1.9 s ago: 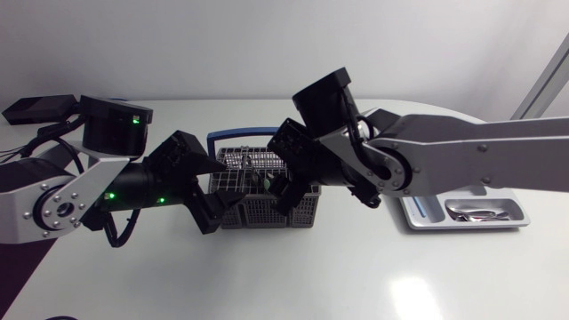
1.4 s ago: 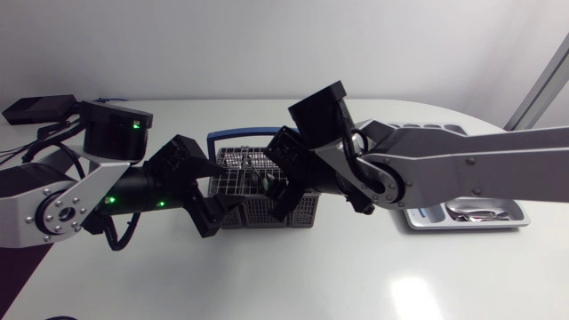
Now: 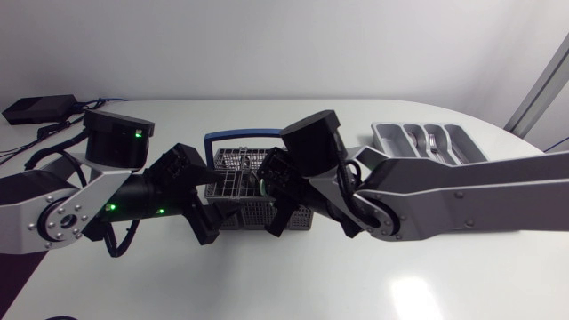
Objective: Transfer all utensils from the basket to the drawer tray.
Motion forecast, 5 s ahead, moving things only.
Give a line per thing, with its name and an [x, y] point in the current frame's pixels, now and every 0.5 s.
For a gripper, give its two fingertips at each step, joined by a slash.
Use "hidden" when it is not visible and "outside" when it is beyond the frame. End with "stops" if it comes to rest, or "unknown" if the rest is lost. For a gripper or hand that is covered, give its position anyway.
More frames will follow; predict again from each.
metal teaspoon: hidden [274, 187] [324, 186] [375, 185] [438, 198] [477, 213] stops
robot's left gripper: [226, 177]/[245, 207] [228, 179]/[247, 209] [230, 180]/[249, 212] [234, 182]/[253, 215] [237, 186]/[255, 220] [239, 188]/[257, 222] [238, 188]/[257, 221] [242, 191]/[260, 225] [242, 189]/[260, 223] [233, 180]/[252, 213] [228, 182]/[248, 214]
robot's right gripper: [275, 180]/[275, 180] [276, 157]/[276, 157] [291, 131]/[291, 131] [365, 144]/[365, 144] [438, 184]/[438, 184] [471, 203]/[471, 203] [460, 211]/[460, 211] [467, 210]/[466, 209] [445, 185]/[430, 152] [341, 199]/[344, 156] [274, 206]/[297, 175]

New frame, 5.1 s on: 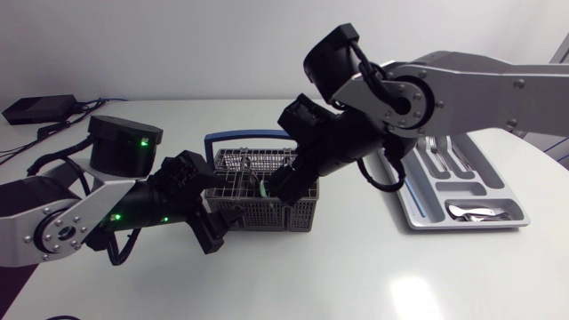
light green plastic spoon: [264, 193] [264, 193] [264, 193] [264, 193] [265, 192] [268, 189] [267, 177] [291, 159] [392, 154] [479, 179] [498, 196]
robot's right gripper: [268, 195]/[294, 169] [253, 189]/[284, 169] [249, 186]/[282, 174] [259, 195]/[276, 190] [260, 193]/[269, 190] [263, 184]/[266, 184] [262, 166]/[264, 165] [273, 138]/[275, 138] [407, 142]/[409, 142] [505, 173]/[507, 173] [493, 193]/[497, 192]

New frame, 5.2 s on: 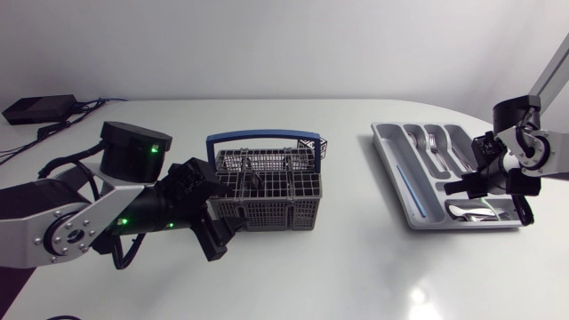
light green plastic spoon: [487, 202] [476, 214] stops
robot's left gripper: [232, 189]/[251, 222] [231, 187]/[250, 220] [234, 166]/[258, 192] [236, 162]/[257, 177] [235, 160]/[253, 171] [225, 158]/[242, 167] [225, 167]/[242, 176] [225, 173]/[241, 183] [225, 183]/[239, 197] [233, 191]/[247, 207] [236, 195]/[249, 211]
robot's right gripper: [475, 192]/[488, 190] [444, 170]/[484, 162] [370, 162]/[409, 147] [306, 182]/[341, 163] [272, 194]/[302, 173] [260, 187]/[281, 173] [258, 184]/[277, 172] [257, 181]/[270, 174] [259, 181]/[261, 179] [258, 181]/[258, 181] [262, 174]/[263, 174]

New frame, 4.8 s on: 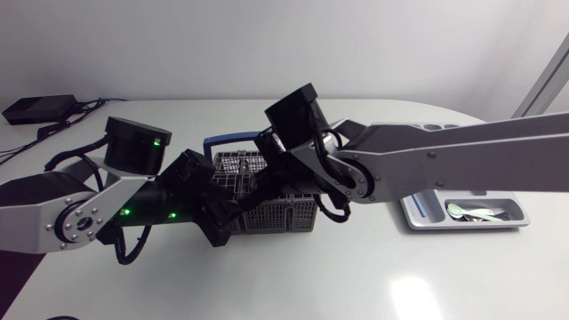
metal teaspoon: [256, 191] [277, 176] [298, 162] [335, 160] [396, 177] [457, 194] [489, 207] [477, 215] stops
robot's left gripper: [235, 194]/[248, 210] [236, 195]/[249, 210] [237, 194]/[250, 210] [238, 195]/[252, 211] [243, 197]/[256, 214] [246, 198]/[259, 216] [243, 197]/[256, 214] [234, 195]/[248, 214] [233, 181]/[252, 201] [228, 170]/[249, 186] [217, 177]/[236, 192]
robot's right gripper: [262, 180]/[262, 179] [263, 161]/[263, 161] [272, 130]/[273, 130] [358, 136]/[358, 136] [426, 161]/[426, 161] [463, 184]/[463, 184] [476, 202]/[476, 202] [460, 218]/[453, 207] [443, 199]/[437, 162] [349, 211]/[357, 171] [276, 194]/[302, 172]

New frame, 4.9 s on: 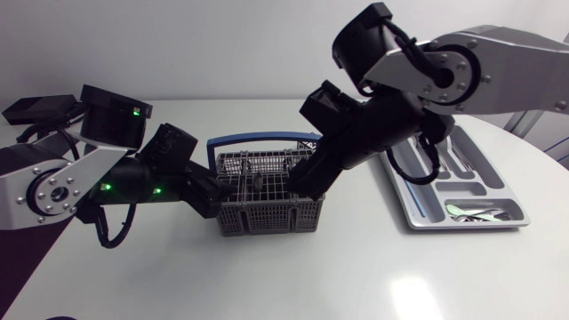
metal teaspoon: [259, 189] hidden hidden [259, 189] [260, 188] [258, 176] [258, 167] [324, 154] [439, 179] [496, 199] [493, 210]
robot's left gripper: [218, 175]/[237, 190] [220, 180]/[235, 199] [219, 175]/[232, 197] [218, 180]/[230, 201] [217, 184]/[229, 206] [217, 185]/[229, 206] [217, 185]/[229, 206] [212, 189]/[224, 211] [209, 193]/[222, 216] stops
robot's right gripper: [285, 193]/[310, 168] [251, 199]/[282, 184] [247, 190]/[271, 181] [252, 183]/[262, 180] [254, 182]/[254, 182] [249, 163]/[249, 163] [251, 153]/[251, 153] [311, 138]/[311, 138] [445, 167]/[445, 167] [497, 187]/[497, 187] [476, 208]/[485, 205]

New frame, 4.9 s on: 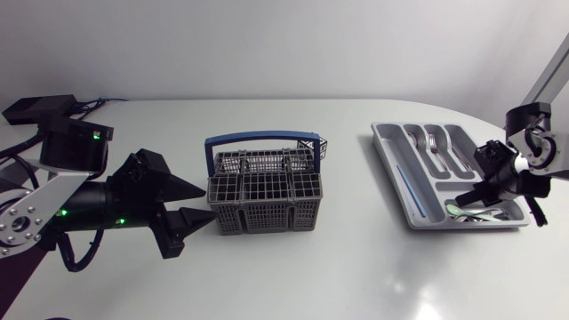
robot's left gripper: [206, 193]/[219, 217] [188, 189]/[202, 210] [190, 198]/[205, 219] [201, 199]/[215, 219] [204, 192]/[218, 212] [184, 173]/[200, 190] [205, 176]/[220, 193] [210, 176]/[225, 194] [207, 175]/[223, 193] [203, 170]/[220, 188] [152, 134]/[185, 159]
robot's right gripper: [484, 200]/[488, 198] [454, 191]/[489, 175] [369, 195]/[402, 175] [327, 201]/[358, 181] [322, 204]/[352, 182] [327, 197]/[358, 177] [329, 196]/[360, 176] [333, 195]/[364, 175] [330, 196]/[361, 175] [333, 200]/[364, 179] [369, 183]/[407, 165]

